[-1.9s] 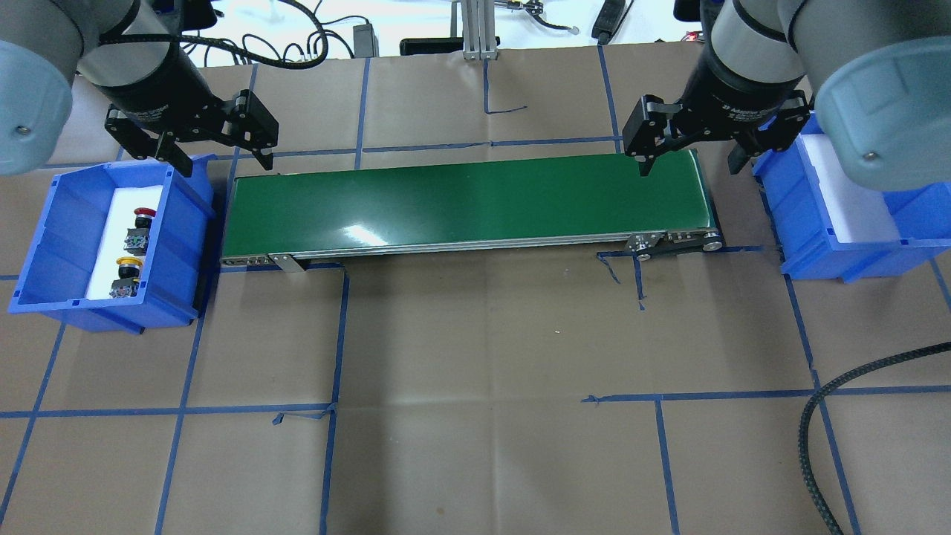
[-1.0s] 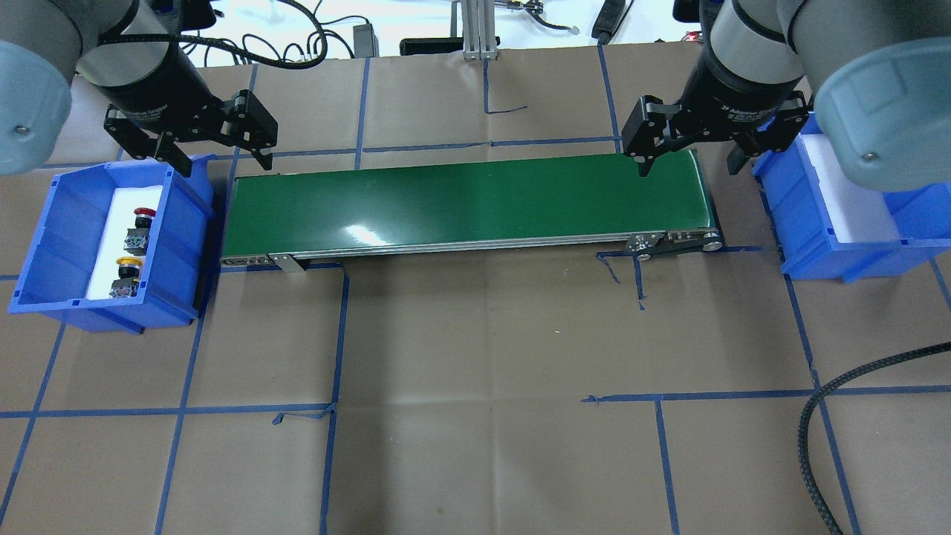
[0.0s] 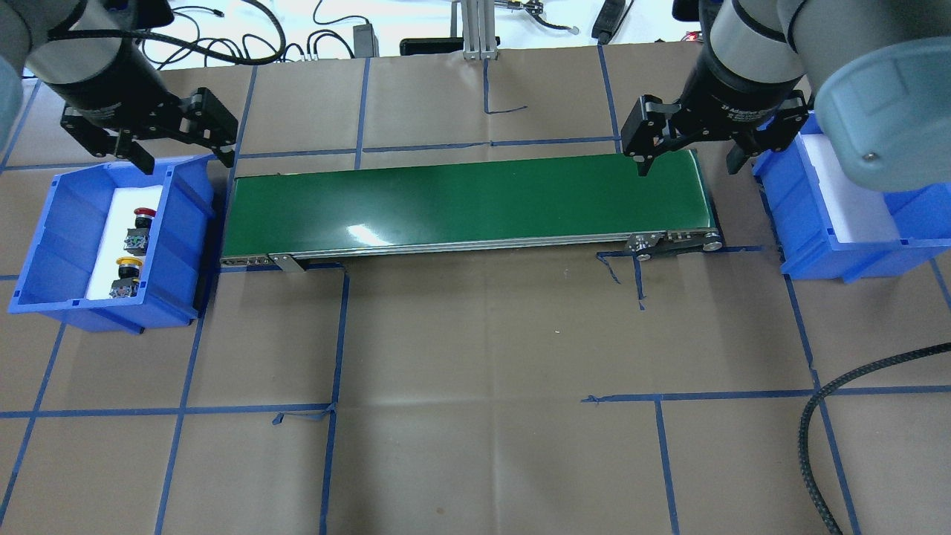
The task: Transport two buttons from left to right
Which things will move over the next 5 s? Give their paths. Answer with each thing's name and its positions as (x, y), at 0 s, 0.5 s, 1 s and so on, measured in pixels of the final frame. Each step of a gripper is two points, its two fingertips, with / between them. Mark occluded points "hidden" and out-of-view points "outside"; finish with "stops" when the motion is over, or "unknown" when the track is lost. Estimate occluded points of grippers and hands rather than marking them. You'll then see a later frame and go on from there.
yellow-capped push button: (126, 278) (126, 278) (126, 278) (126, 278) (126, 278) (126, 278) (126, 278) (125, 278) (121, 275) (77, 242) (49, 196)
robot's left gripper: (159, 171)/(232, 164) (31, 195)/(101, 188) outside/(55, 209) (18, 225)/(78, 219) (64, 250)/(119, 245) (93, 276)/(146, 271) (108, 291)/(159, 286) (112, 293)/(157, 288) (120, 289)/(143, 287) (79, 259)/(104, 256) (31, 210)/(58, 208)

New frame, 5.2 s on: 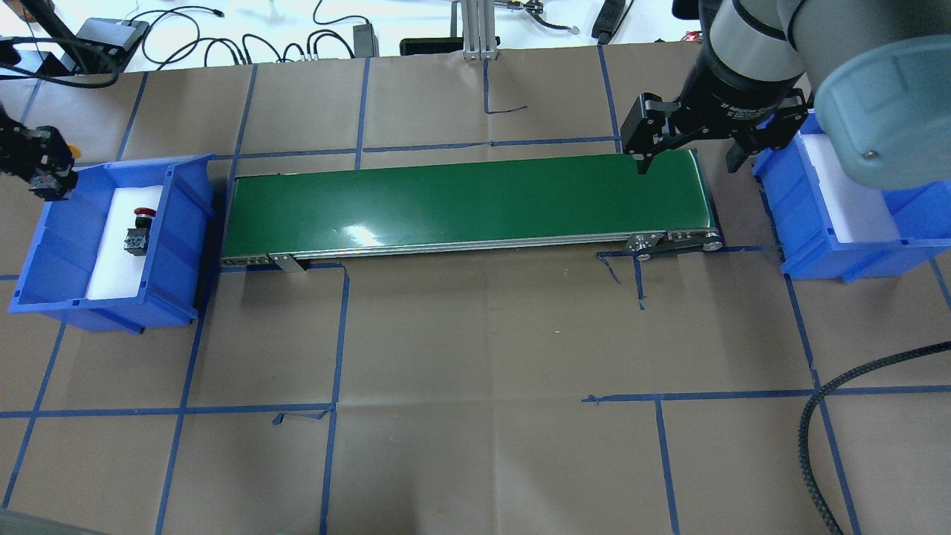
yellow-capped push button: (56, 174) (174, 146) (226, 167) (254, 193) (271, 209) (285, 209) (303, 208) (315, 206) (330, 205) (341, 204) (353, 204)
robot's left gripper: (60, 177)/(87, 176) (180, 155)/(206, 154) (243, 194)/(267, 192) (259, 214)/(281, 213) (247, 210)/(289, 208) (214, 175)/(272, 173) (173, 162)/(240, 158) (147, 160)/(214, 155) (57, 174)/(123, 170) (22, 199)/(81, 194) (68, 229)/(122, 226)

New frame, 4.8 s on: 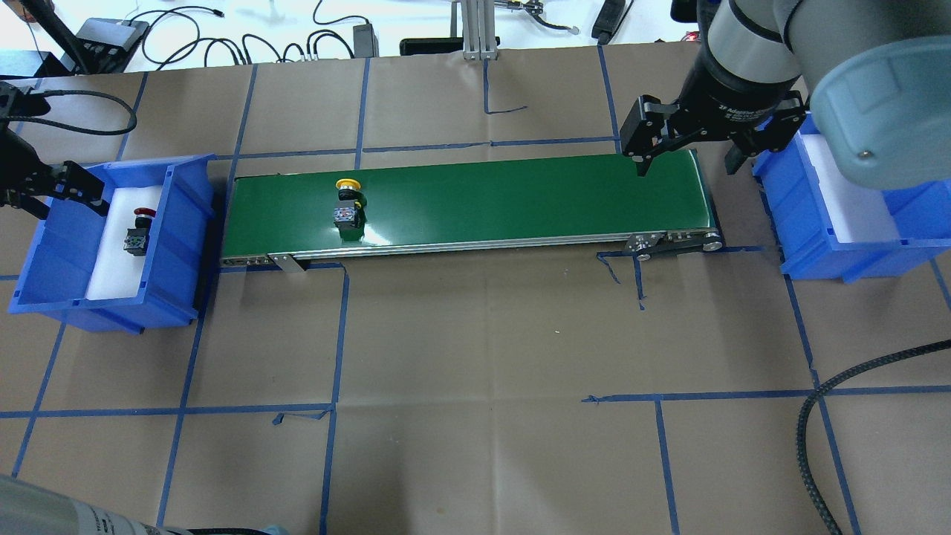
yellow-capped push button: (348, 204) (361, 204) (374, 203) (388, 202) (402, 201) (414, 200) (427, 199) (442, 198) (453, 198) (469, 197) (484, 195)
red-capped push button: (140, 232) (140, 232) (140, 232) (140, 232) (140, 232) (138, 231) (120, 214) (93, 187) (87, 171) (196, 166) (255, 184)
robot's left gripper: (48, 215)/(104, 211) (91, 244)/(143, 241) (108, 251)/(158, 248) (118, 243)/(167, 241) (122, 237)/(169, 235) (133, 237)/(156, 236) (114, 220)/(136, 219) (77, 191)/(101, 189) (90, 176)/(115, 174) (190, 169)/(215, 165) (256, 190)/(280, 186)

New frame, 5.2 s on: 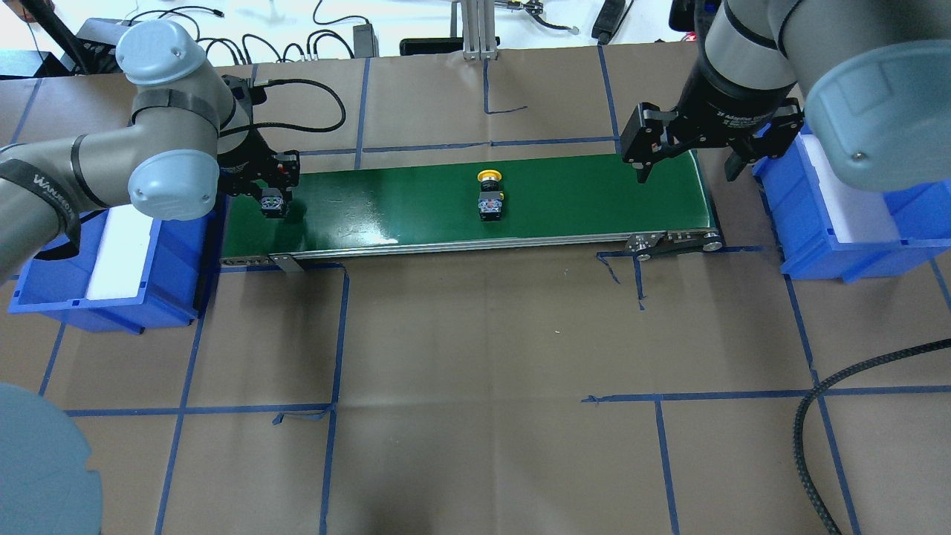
yellow-capped push button: (490, 195) (504, 193) (516, 192) (531, 192) (544, 191) (557, 190) (563, 190) (580, 189) (595, 188) (607, 187) (617, 185)
red-capped push button: (272, 196) (260, 201) (261, 207) (271, 210) (285, 209) (298, 207) (303, 207) (320, 206) (335, 205) (347, 205) (359, 203)
robot's left gripper: (265, 199)/(288, 195) (253, 207)/(276, 202) (254, 216)/(276, 210) (238, 202)/(279, 192) (204, 165)/(265, 152) (193, 175)/(266, 164) stops
robot's right gripper: (645, 175)/(725, 173) (644, 175)/(725, 174) (644, 175)/(725, 175) (644, 175)/(725, 175) (644, 175)/(725, 175) (644, 175)/(725, 175) (641, 170)/(720, 170) (633, 148)/(700, 150) (625, 145)/(685, 148) (608, 156)/(665, 160) (598, 167)/(652, 171)

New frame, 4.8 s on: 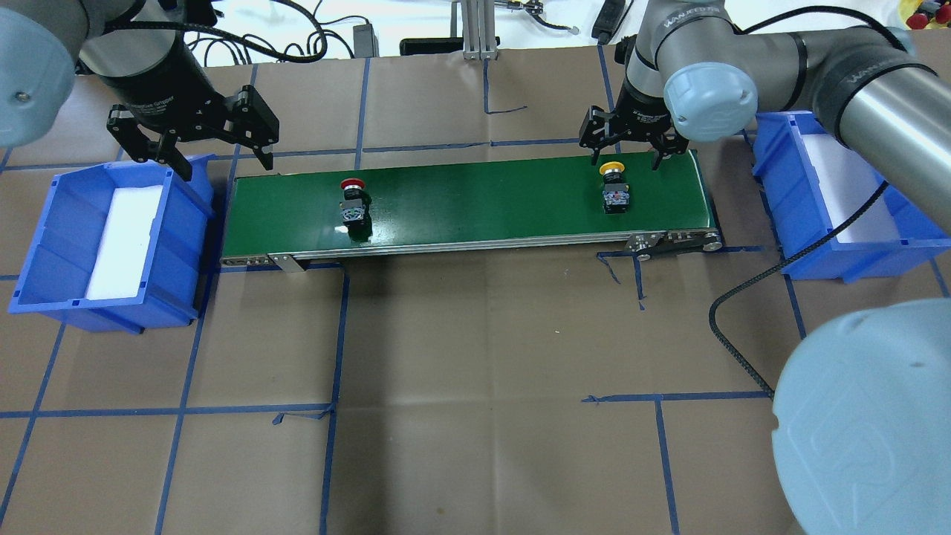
yellow-capped push button: (614, 187) (623, 182) (631, 176) (680, 154) (813, 105) (884, 138) (882, 163) (858, 201) (847, 221) stops
red-capped push button: (354, 204) (365, 203) (377, 203) (389, 202) (404, 200) (418, 199) (424, 199) (441, 198) (453, 197) (469, 196) (483, 195)
robot's right gripper: (599, 159)/(654, 164) (598, 182)/(651, 186) (615, 193)/(640, 195) (659, 156)/(686, 158) (803, 112)/(832, 112) (881, 147)/(908, 145) (863, 201)/(888, 199) (845, 231)/(869, 230) (835, 240)/(860, 240) (838, 222)/(887, 221) (871, 149)/(934, 143)

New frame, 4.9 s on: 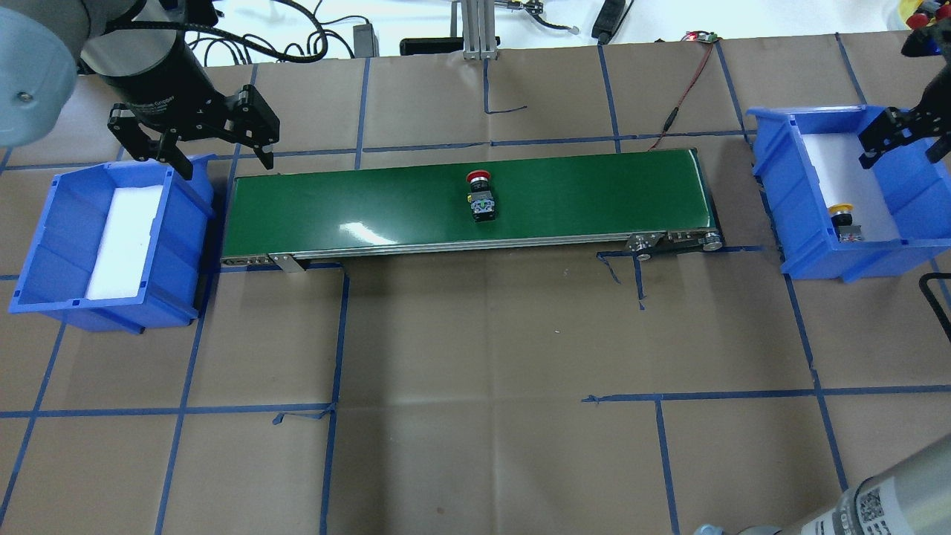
red-capped push button: (481, 195) (494, 195) (508, 193) (520, 193) (535, 192) (549, 191) (561, 190) (575, 190) (590, 188) (604, 187) (615, 187)
robot's right gripper: (868, 160)/(931, 155) (847, 103)/(916, 91) (740, 100)/(814, 99) (680, 118)/(753, 123) (668, 135)/(738, 141) (664, 141)/(733, 147) (659, 148)/(726, 155) (655, 152)/(720, 159) (651, 154)/(715, 161) (627, 150)/(686, 161) (608, 163)/(663, 174)

